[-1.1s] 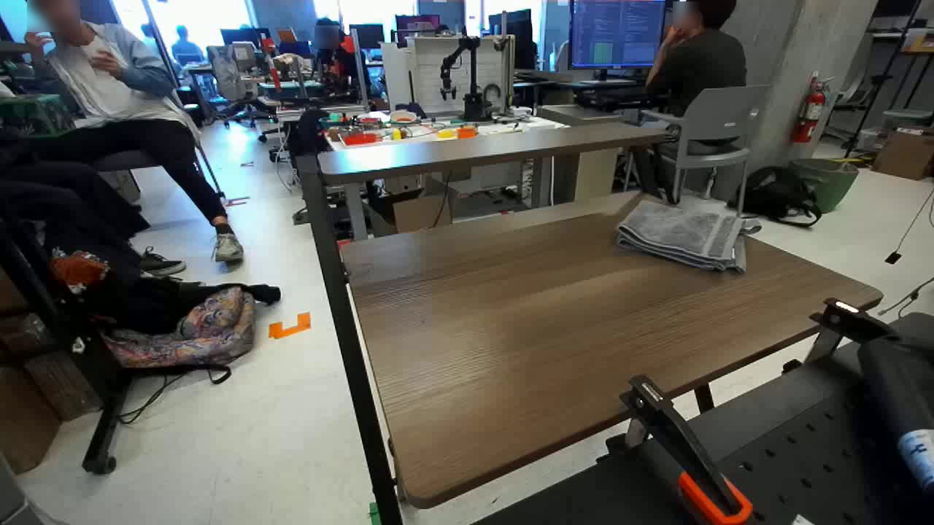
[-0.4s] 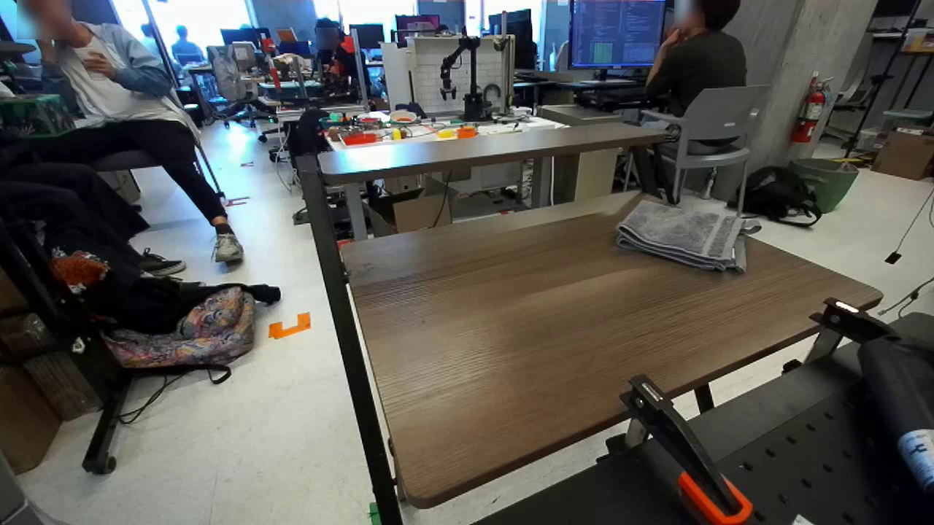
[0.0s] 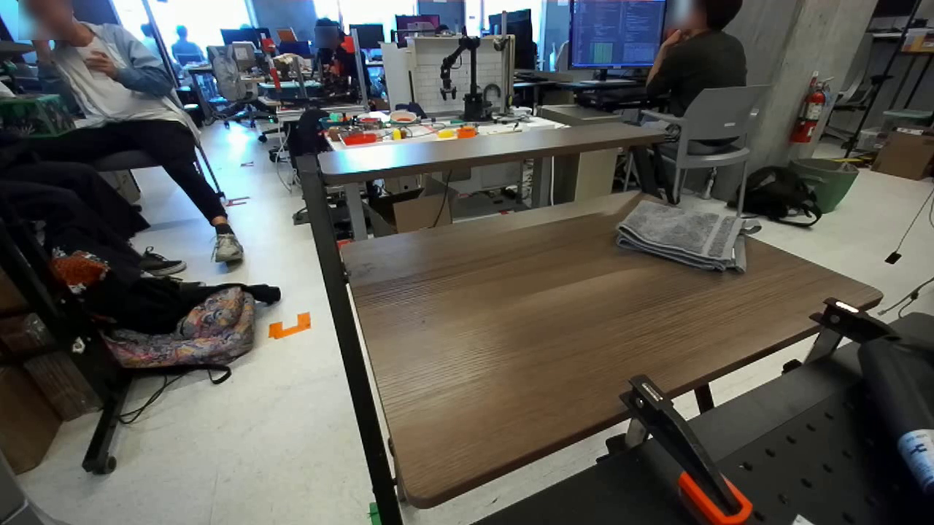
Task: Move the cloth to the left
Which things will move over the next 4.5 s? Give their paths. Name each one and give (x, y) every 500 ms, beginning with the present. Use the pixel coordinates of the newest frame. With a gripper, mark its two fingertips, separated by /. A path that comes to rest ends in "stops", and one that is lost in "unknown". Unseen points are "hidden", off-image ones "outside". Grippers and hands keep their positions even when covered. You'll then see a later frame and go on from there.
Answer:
folded grey cloth: (683, 233) (683, 233) (683, 233) (683, 233) (683, 233) (683, 233) (683, 233) (682, 261) (682, 288) (682, 314)
black robot gripper: outside outside outside outside outside (673, 208)/(740, 198) (676, 235)/(740, 227) (678, 267)/(742, 254) (680, 298)/(745, 281) (682, 328)/(747, 306)

